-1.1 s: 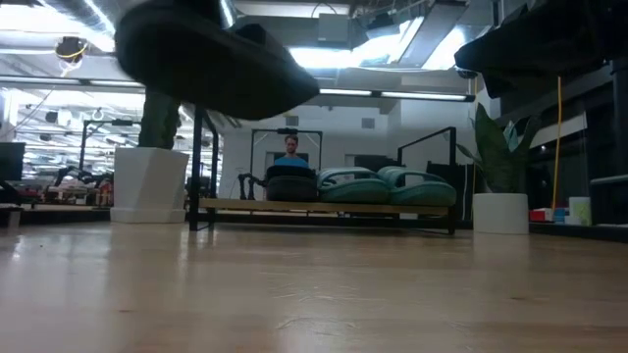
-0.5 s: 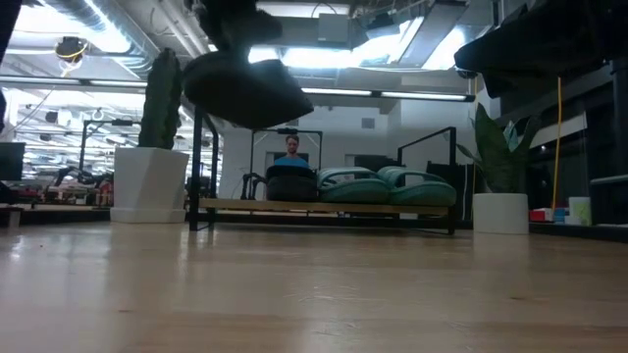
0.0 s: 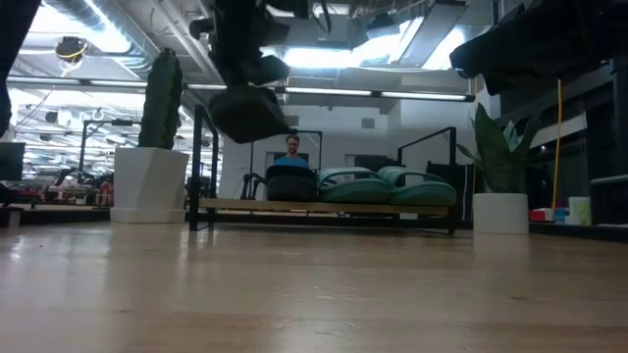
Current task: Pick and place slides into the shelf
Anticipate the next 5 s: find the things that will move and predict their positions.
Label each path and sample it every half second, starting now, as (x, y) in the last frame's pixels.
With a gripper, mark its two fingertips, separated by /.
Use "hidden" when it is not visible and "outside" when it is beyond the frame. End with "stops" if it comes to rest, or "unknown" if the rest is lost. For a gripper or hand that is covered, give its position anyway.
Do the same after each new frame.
black slide sandal: (247, 114) (244, 119) (239, 147) (235, 165) (233, 171) (231, 177) stops
robot's left gripper: (238, 97)/(238, 97) (233, 104)/(233, 104) (229, 131)/(229, 131) (228, 144)/(228, 144) (228, 152)/(228, 152) (228, 152)/(231, 158) (235, 155)/(241, 164) (239, 147)/(245, 155) (304, 74)/(304, 75) (307, 4)/(307, 4) (258, 26)/(258, 26)
robot's right gripper: (453, 54)/(450, 56) (427, 69)/(425, 70) (410, 59)/(409, 60) (409, 54)/(407, 55) (409, 54)/(407, 55) (409, 55)/(407, 56) (409, 55)/(407, 56) (409, 55)/(407, 56) (415, 35)/(415, 36) outside outside

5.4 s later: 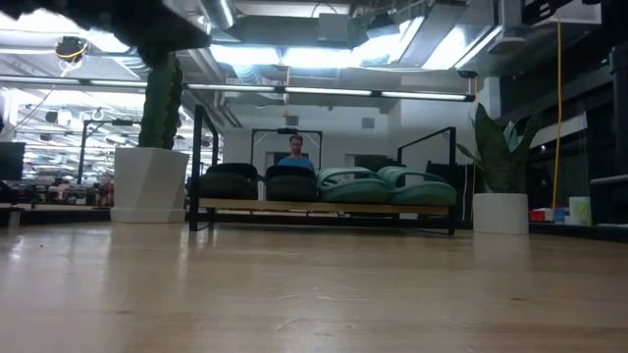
robot's left gripper: (214, 40)/(214, 40) (174, 68)/(174, 68) (162, 74)/(162, 74) (165, 95)/(165, 95) (171, 99)/(171, 99) stops
robot's right gripper: outside outside (564, 6)/(564, 6) (559, 33)/(559, 34) (561, 33)/(556, 36) (560, 34)/(556, 36) (528, 58)/(525, 59) (516, 73)/(513, 74) stops

